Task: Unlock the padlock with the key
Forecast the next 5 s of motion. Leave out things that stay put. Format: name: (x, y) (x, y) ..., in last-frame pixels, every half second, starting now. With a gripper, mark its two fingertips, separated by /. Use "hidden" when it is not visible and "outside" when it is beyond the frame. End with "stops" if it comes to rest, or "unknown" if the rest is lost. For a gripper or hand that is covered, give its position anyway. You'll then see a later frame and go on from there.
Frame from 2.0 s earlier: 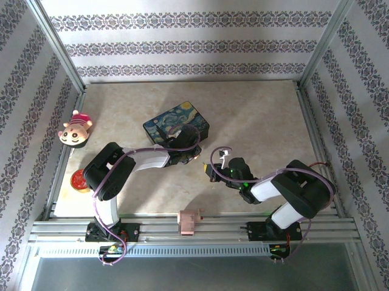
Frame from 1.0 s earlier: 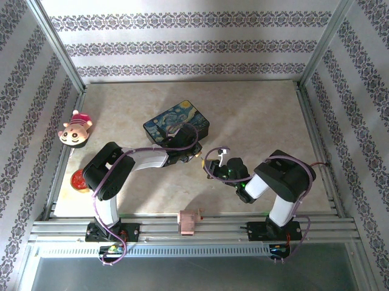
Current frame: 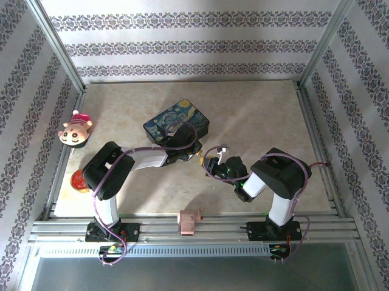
robot's right gripper: (202, 158)/(202, 158) (203, 157)/(203, 157) (201, 157)/(201, 157) (201, 155)/(201, 155) (201, 155)/(201, 155) (202, 155)/(202, 155) (202, 154)/(202, 154) (203, 150)/(203, 150) (202, 149)/(202, 149) (205, 149)/(207, 151) (208, 149)/(209, 150)

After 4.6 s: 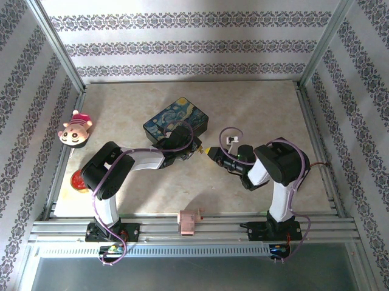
robot's right gripper: (206, 150)/(209, 152) (207, 149)/(208, 150) (206, 149)/(209, 150) (208, 153)/(210, 154) (203, 152)/(205, 152) (202, 152)/(202, 152) (201, 150)/(201, 150) (201, 149)/(201, 149) (202, 148)/(203, 149) stops

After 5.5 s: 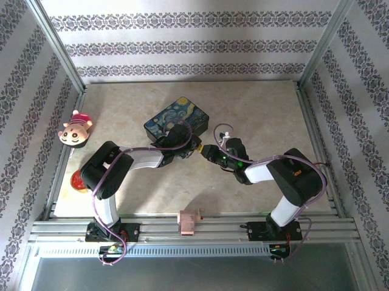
small metal key: (201, 149) (201, 150) (200, 149) (200, 149) (200, 150) (200, 151) (199, 151) (197, 152) (196, 152) (195, 151) (193, 151)

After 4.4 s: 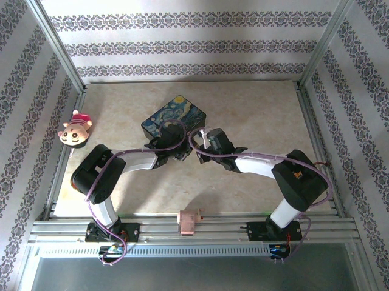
small metal key: (195, 152) (194, 151) (190, 152) (185, 156) (184, 153) (189, 149) (195, 151) (201, 154) (205, 157) stops
robot's left gripper: (195, 146)/(196, 145) (195, 145)/(195, 144) (194, 147)/(197, 142) (190, 150)/(198, 139) (189, 144)/(198, 133) (191, 142)/(194, 139) (193, 143)/(195, 140) (198, 154)/(201, 151) (197, 156)/(204, 151) (183, 158)/(198, 150) (157, 137)/(178, 133)
robot's right gripper: (198, 149)/(199, 149) (198, 148)/(198, 148) (198, 146)/(198, 146) (199, 145)/(199, 145) (195, 144)/(195, 144) (194, 146)/(194, 146) (196, 145)/(200, 146) (207, 146)/(212, 147) (205, 153)/(210, 154) (203, 155)/(210, 155) (200, 150)/(206, 148)

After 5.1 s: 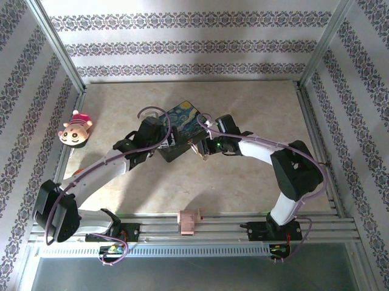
small metal key: (205, 158) (204, 158) (204, 158) (190, 160) stops
robot's right gripper: (198, 148)/(203, 147) (195, 150)/(200, 149) (194, 149)/(199, 148) (191, 152)/(192, 151) (192, 155)/(194, 155) (191, 154)/(199, 154) (188, 158)/(197, 157) (188, 158)/(197, 157) (192, 156)/(196, 156) stops

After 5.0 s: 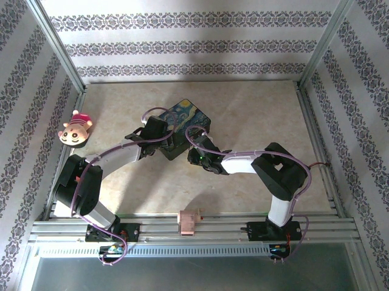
small metal key: (189, 161) (189, 161) (188, 160) (187, 158) (190, 159) (189, 158) (189, 158) (191, 159) (195, 159) stops

